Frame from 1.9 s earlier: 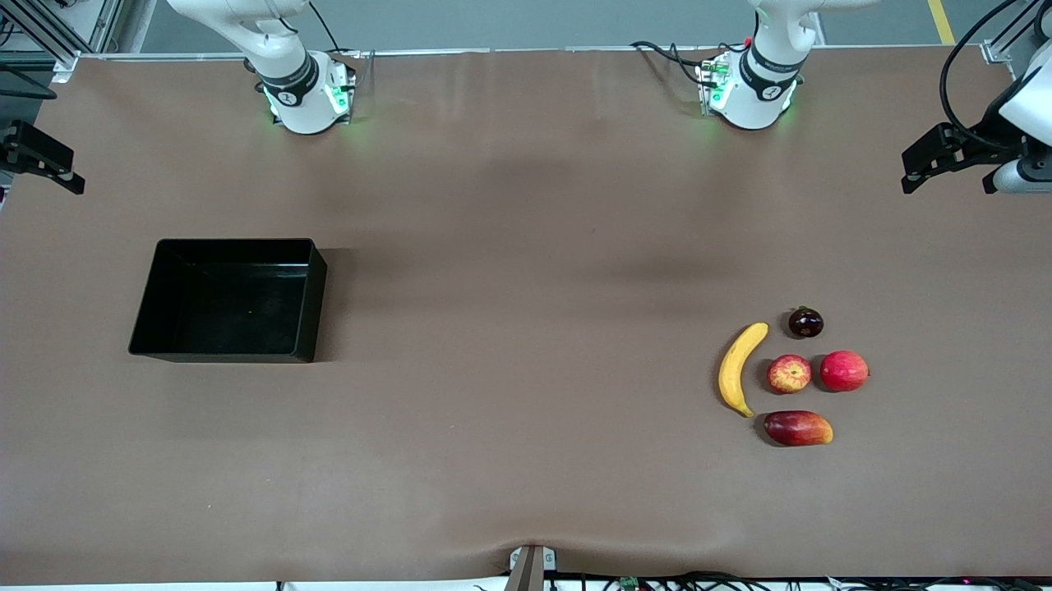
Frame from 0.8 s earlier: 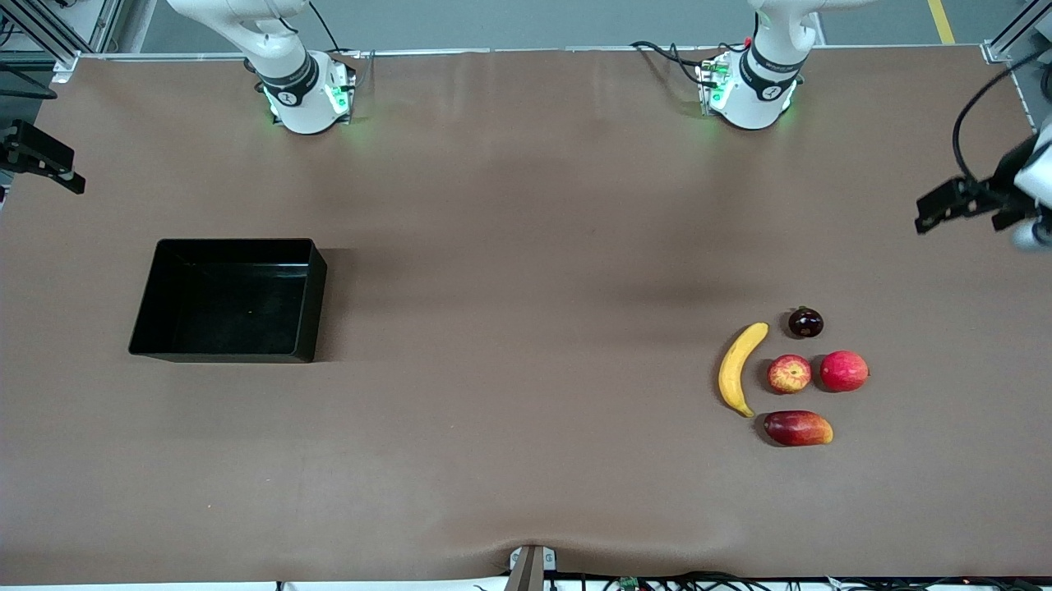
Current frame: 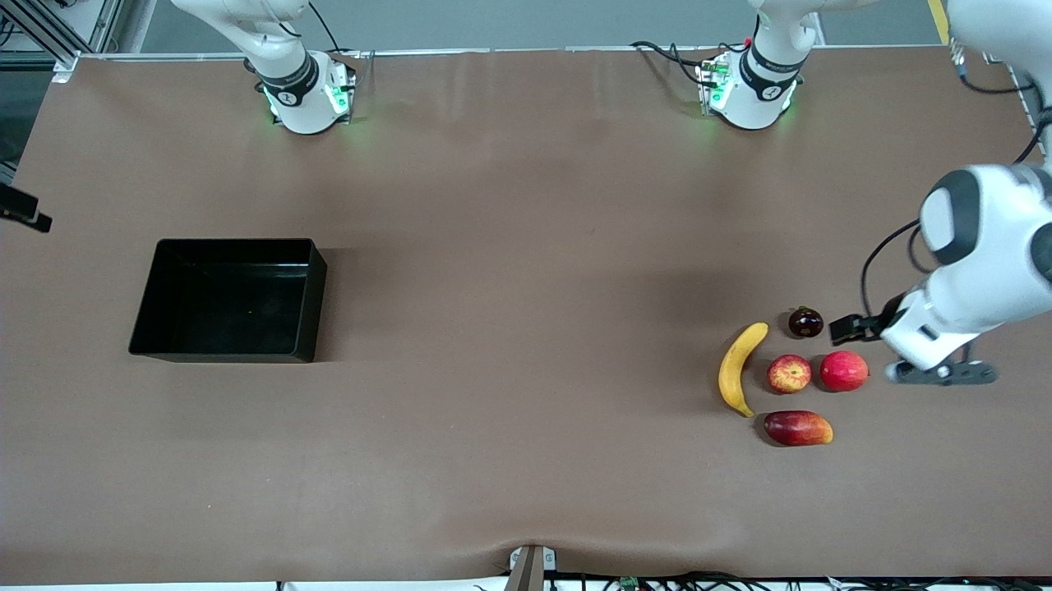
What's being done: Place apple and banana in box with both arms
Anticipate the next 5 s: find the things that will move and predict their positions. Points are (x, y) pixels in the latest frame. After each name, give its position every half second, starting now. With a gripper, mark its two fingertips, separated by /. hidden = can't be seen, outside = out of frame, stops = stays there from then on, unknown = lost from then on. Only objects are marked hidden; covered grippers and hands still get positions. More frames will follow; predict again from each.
black box: (228, 300) (228, 300) (228, 300) (228, 300) (228, 300) (226, 298) (231, 294) (273, 291) (373, 289) (479, 296) (556, 278)
red-yellow apple: (789, 374) (789, 374) (789, 374) (789, 374) (789, 374) (808, 358) (802, 326) (790, 315) (780, 308) (769, 301) (738, 290)
robot's left gripper: (837, 341)/(891, 341) (785, 356)/(833, 359) (775, 370)/(821, 372) (769, 373)/(814, 375) (773, 376)/(808, 378) (791, 355)/(830, 358) (785, 323)/(826, 320) (770, 316)/(811, 309) (761, 311)/(802, 302) (749, 305)/(790, 296) (719, 296)/(758, 284)
robot's right gripper: outside/(46, 226) (4, 258)/(62, 261) (58, 300)/(105, 300) (101, 311)/(145, 308) (137, 301)/(155, 300) (147, 301)/(149, 301) (151, 293)/(154, 293) (190, 300)/(192, 300) (288, 297)/(290, 297) (392, 293)/(395, 293) (474, 274)/(477, 274)

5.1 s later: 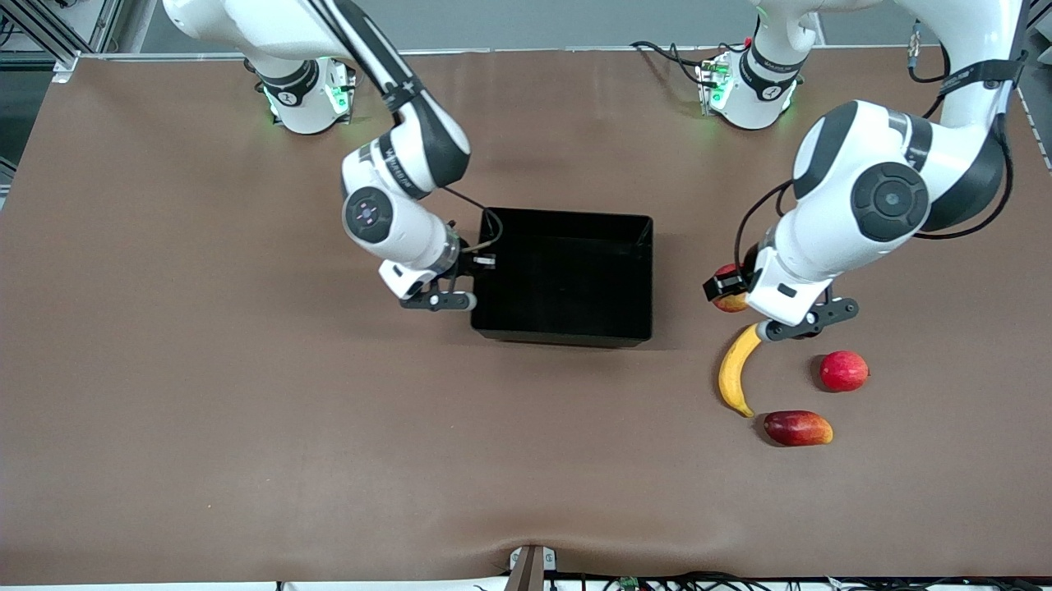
black box: (564, 276) (582, 282) stops
red-yellow apple: (735, 289) (687, 276) (654, 270) hidden hidden hidden hidden hidden (628, 279) stops
robot's left gripper: (716, 295)/(754, 283) (669, 279)/(706, 264) (631, 280)/(664, 265) (616, 281)/(648, 266) (612, 285)/(642, 271) (612, 286)/(642, 271) (613, 288)/(653, 269) (672, 298)/(722, 280) (743, 323)/(796, 323) (724, 354)/(770, 363) (720, 363)/(745, 369)
robot's right gripper: (479, 274)/(481, 274) (504, 283)/(511, 283) (482, 281)/(521, 281) (388, 275)/(439, 279) (244, 294)/(301, 297) (103, 254)/(168, 259) (28, 208)/(93, 213) (32, 186)/(96, 188) (35, 188)/(100, 189) (45, 189)/(112, 189) (34, 188)/(101, 190)

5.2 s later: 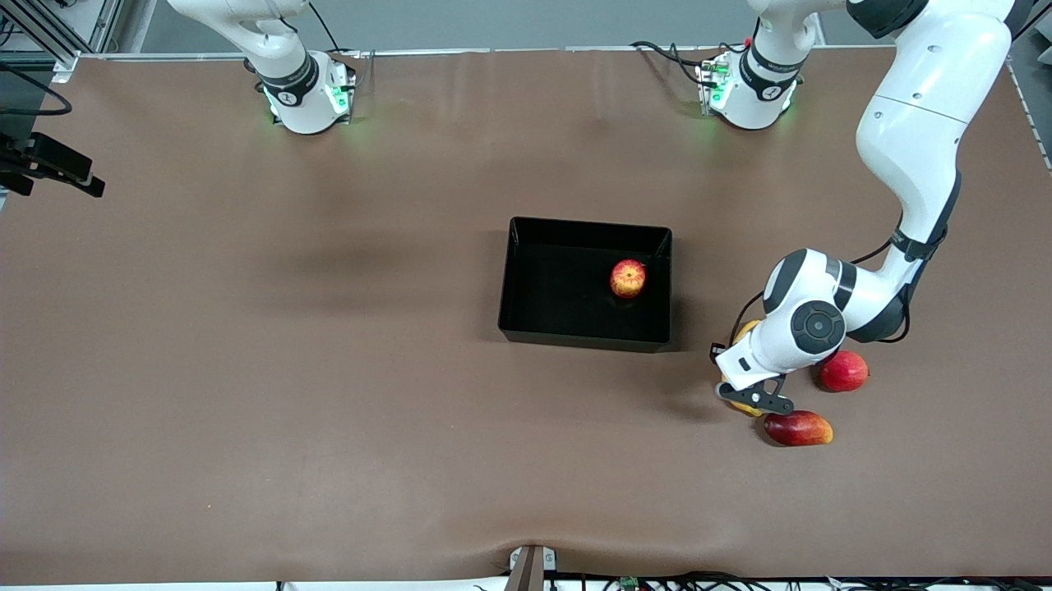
yellow banana: (738, 368) (718, 346) (676, 301) (602, 282) (567, 287) (561, 295) hidden hidden hidden (561, 297) (561, 297)
robot's left gripper: (724, 365)/(741, 370) (712, 337)/(731, 344) (654, 294)/(674, 297) (568, 272)/(586, 273) (543, 284)/(561, 285) (535, 294)/(552, 296) (539, 300)/(555, 302) (541, 318)/(579, 323) (625, 319)/(684, 317) (747, 282)/(817, 274) (815, 258)/(889, 249)

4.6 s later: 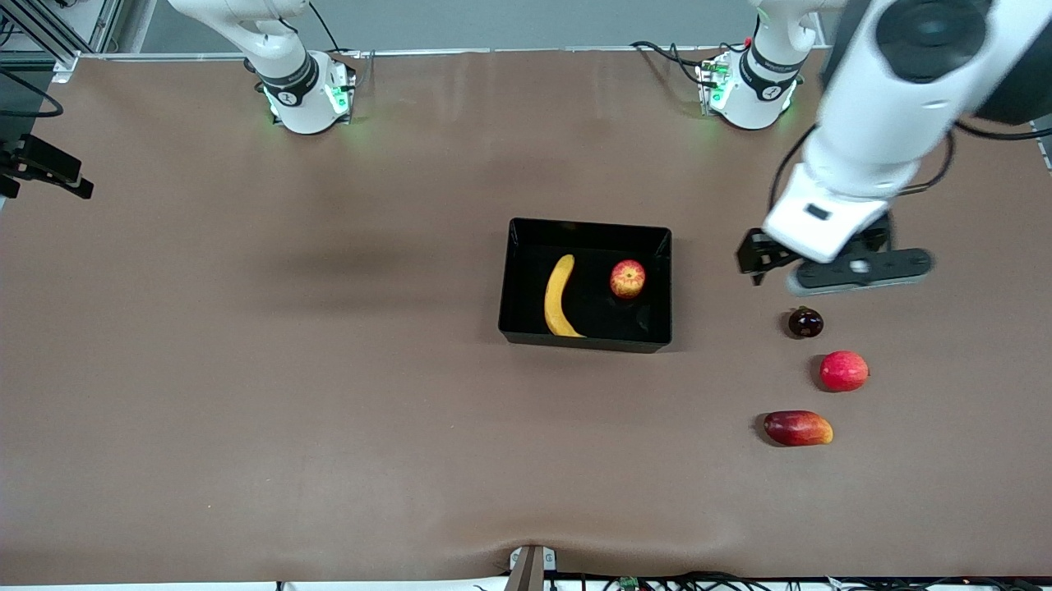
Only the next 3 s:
robot's left gripper: (756, 280)/(825, 272) (819, 253)/(893, 243) (866, 219)/(941, 212) (869, 184)/(942, 179) (869, 178)/(941, 172) (877, 174)/(950, 173) (890, 174)/(965, 173)

